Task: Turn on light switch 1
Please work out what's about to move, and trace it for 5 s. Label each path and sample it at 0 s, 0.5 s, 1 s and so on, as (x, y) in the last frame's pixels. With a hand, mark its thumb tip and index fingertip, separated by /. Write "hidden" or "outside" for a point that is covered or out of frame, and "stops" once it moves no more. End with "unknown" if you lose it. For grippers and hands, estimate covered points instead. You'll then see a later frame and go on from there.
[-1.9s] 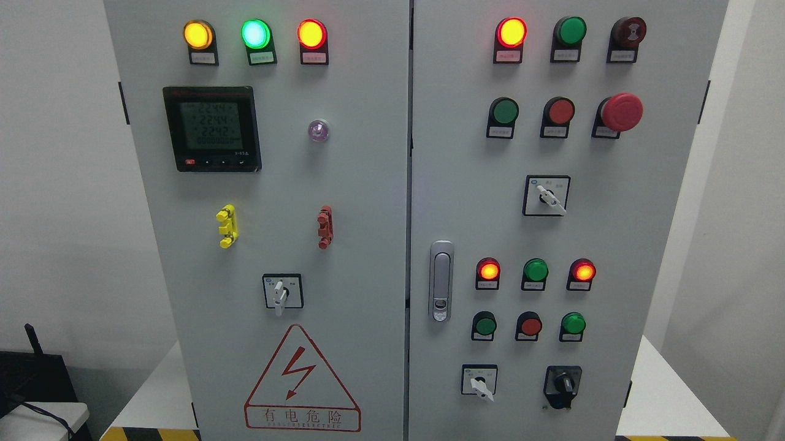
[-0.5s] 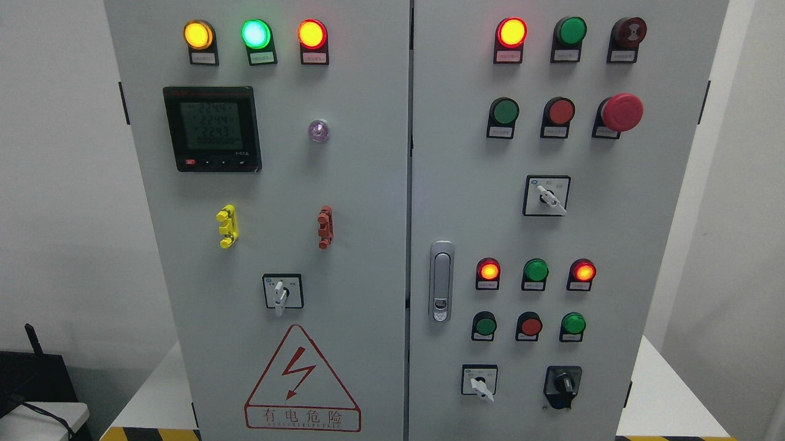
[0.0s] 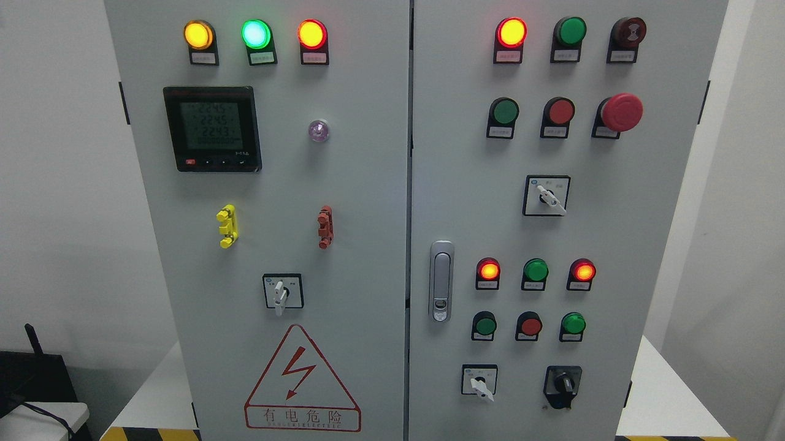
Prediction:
grey five-fingered robot hand: outside outside outside outside outside outside (126, 380)/(152, 366) (187, 356)/(184, 351) (234, 337)/(219, 340) (250, 325)/(233, 332) (261, 314)/(242, 325)

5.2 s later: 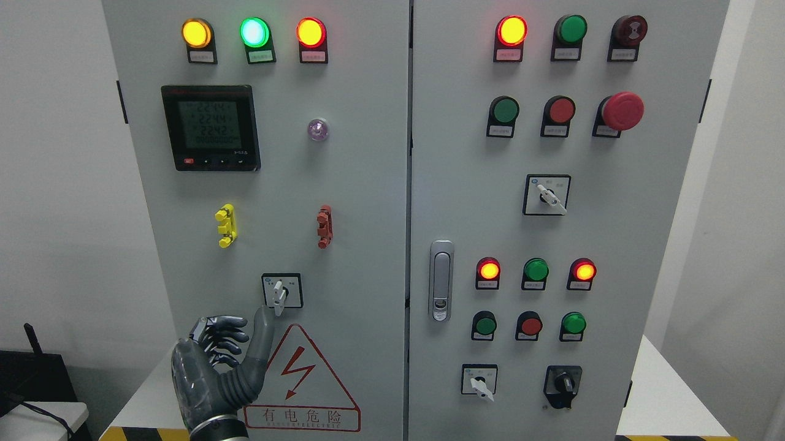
grey five-fingered robot hand: (265, 310)/(245, 322) (274, 298)/(253, 314) (281, 294)/(260, 311) (287, 294)/(267, 310) (290, 292)/(273, 308) stops

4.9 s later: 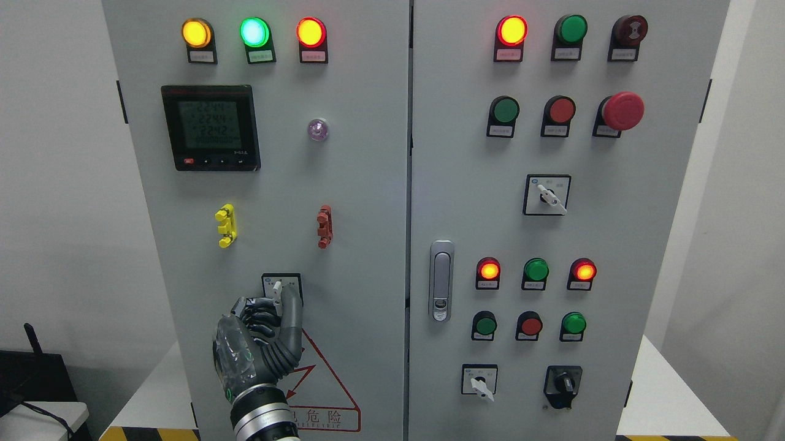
grey five-fingered robot hand: (291, 288)/(275, 304) (287, 287)/(275, 304) (285, 287)/(276, 304) (281, 287)/(273, 302) (278, 287)/(274, 301) (273, 287)/(277, 301) (285, 285)/(271, 304) (294, 288)/(272, 309) (281, 305)/(266, 327) outside outside

